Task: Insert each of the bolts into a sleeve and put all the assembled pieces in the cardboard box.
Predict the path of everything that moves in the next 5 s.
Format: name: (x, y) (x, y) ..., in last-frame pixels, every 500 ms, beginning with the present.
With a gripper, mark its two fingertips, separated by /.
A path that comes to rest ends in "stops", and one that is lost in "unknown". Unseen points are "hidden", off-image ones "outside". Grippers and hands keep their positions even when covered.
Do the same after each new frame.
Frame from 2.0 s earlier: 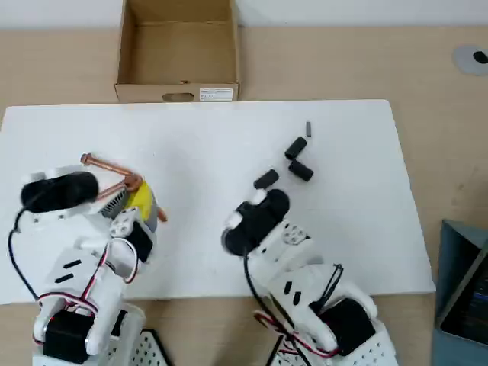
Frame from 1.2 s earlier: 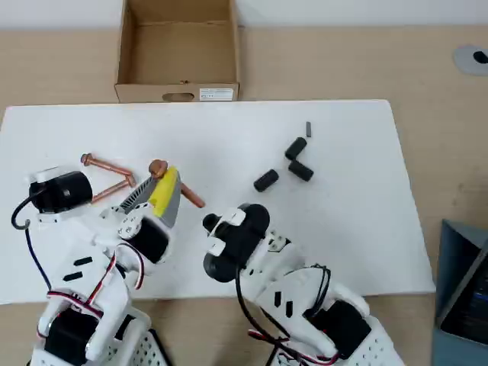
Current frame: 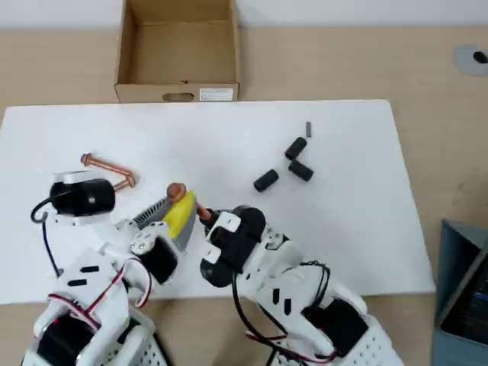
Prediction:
copper bolt: (193, 206) (206, 222) (213, 225) (216, 227) (231, 213) hidden hidden hidden hidden hidden hidden
black sleeve: (213, 222) (215, 224) hidden (216, 226) (232, 213) hidden hidden hidden hidden hidden hidden
left gripper: (176, 196)/(191, 191) (190, 215)/(205, 211) (189, 213)/(212, 213) (177, 206)/(193, 208) (127, 192)/(132, 193) (107, 215)/(114, 216) (110, 227)/(118, 227) stops
right gripper: (210, 228)/(220, 214) (211, 230)/(221, 217) (211, 231)/(222, 218) (211, 231)/(222, 218) (228, 219)/(240, 208) (259, 175)/(272, 167) (242, 80)/(255, 74) (219, 49)/(231, 44) (215, 69)/(227, 63) (214, 72)/(229, 66) (214, 70)/(235, 63)

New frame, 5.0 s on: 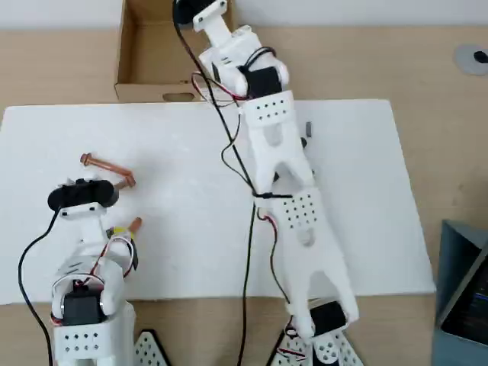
right gripper: (214, 70)/(235, 63) (224, 63)/(245, 56) (261, 75)/(284, 67) (294, 103)/(317, 94) (293, 139)/(314, 128) (292, 165)/(311, 150) (293, 169)/(310, 154) (294, 172)/(309, 159) (296, 174)/(304, 162) (296, 167)/(306, 156) (301, 161)/(312, 152)

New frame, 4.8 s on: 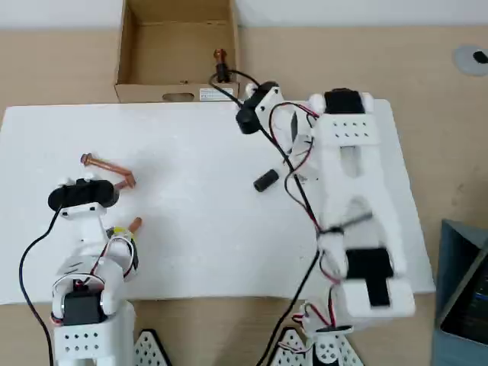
copper bolt: (106, 164) (106, 164) (106, 164) (106, 164) (106, 164) (106, 164) (107, 165) (108, 166) (109, 169) (111, 174) (100, 159)
copper bolt: (110, 191) (110, 191) (110, 191) (110, 191) (110, 191) (110, 191) (110, 191) (110, 191) (108, 196) (110, 210) (110, 220)
left gripper: (111, 227)/(118, 227) (111, 227)/(118, 227) (98, 208)/(105, 207) (87, 194)/(96, 193) (75, 180)/(86, 179) (76, 174)/(88, 169) (80, 170)/(92, 160) (83, 167)/(95, 154) (87, 170)/(97, 160) (92, 172)/(101, 163) (82, 153)/(91, 145)
right gripper: (297, 162)/(307, 153) (307, 158)/(319, 150) (342, 175)/(356, 173) (355, 179)/(369, 178) (368, 182)/(382, 183) (371, 183)/(385, 184) (371, 183)/(385, 184) (371, 183)/(385, 184) (371, 183)/(385, 184) (371, 183)/(385, 184) (376, 184)/(391, 185)

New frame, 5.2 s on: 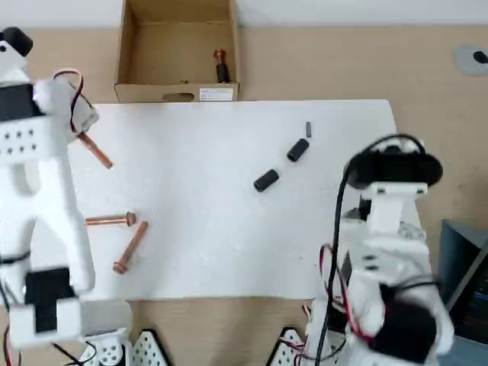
copper bolt: (92, 148) (90, 190) (90, 188) (117, 184) (158, 183) (173, 174) (181, 176) (188, 182) (194, 194) (208, 207) (210, 211)
black sleeve: hidden hidden (367, 171) (308, 177) (249, 190) (228, 204) (222, 204) (220, 202) (216, 206) (215, 210) (213, 212)
left gripper: (75, 140)/(83, 133) (75, 178)/(85, 170) (74, 174)/(86, 169) (100, 173)/(112, 166) (143, 172)/(156, 166) (155, 164)/(169, 157) (162, 165)/(177, 157) (169, 171)/(184, 163) (177, 185)/(192, 178) (190, 198)/(207, 193) (192, 203)/(214, 199)
right gripper: (380, 185)/(395, 186) (379, 181)/(394, 181) (359, 175)/(375, 174) (302, 183)/(316, 178) (245, 198)/(258, 188) (224, 212)/(236, 201) (218, 212)/(230, 199) (216, 210)/(228, 196) (211, 214)/(223, 199) (209, 216)/(222, 201) (208, 218)/(220, 203)

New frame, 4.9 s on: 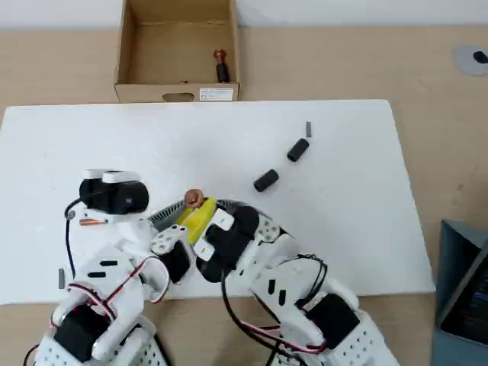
copper bolt: (209, 211) (212, 209) (226, 199) (241, 190) (249, 175) hidden hidden hidden hidden (194, 88) (193, 89)
black sleeve: (213, 213) (213, 209) (227, 199) (241, 189) (248, 174) hidden hidden hidden hidden hidden hidden
left gripper: (191, 202)/(213, 198) (195, 207)/(220, 204) (152, 204)/(170, 203) (109, 202)/(119, 201) (94, 216)/(102, 216) (96, 226)/(104, 226) stops
right gripper: (208, 219)/(220, 203) (208, 216)/(220, 201) (222, 207)/(235, 194) (237, 198)/(250, 187) (244, 183)/(258, 174) (237, 128)/(250, 120) (223, 79)/(236, 72) (212, 68)/(224, 61) (207, 76)/(223, 67) (207, 80)/(227, 70) (222, 82)/(243, 71)

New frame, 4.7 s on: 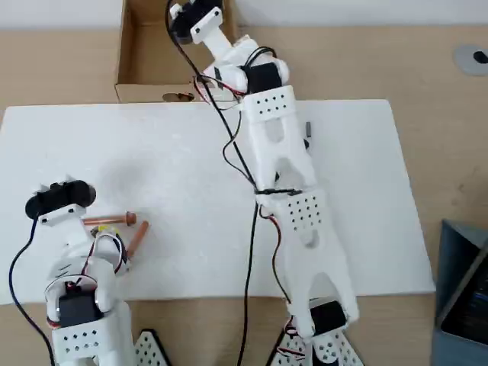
black sleeve: (266, 180) (266, 180) (266, 180) (266, 180) (266, 180) (266, 180) (266, 180) (264, 178) (262, 177) (260, 171) (260, 147)
right gripper: (208, 82)/(228, 72) (232, 82)/(253, 71) (260, 86)/(281, 77) (303, 109)/(326, 107) (290, 156)/(314, 160) (255, 170)/(281, 175) (243, 164)/(271, 176) (243, 165)/(269, 177) (243, 167)/(268, 178) (244, 164)/(266, 174) (248, 142)/(266, 150)

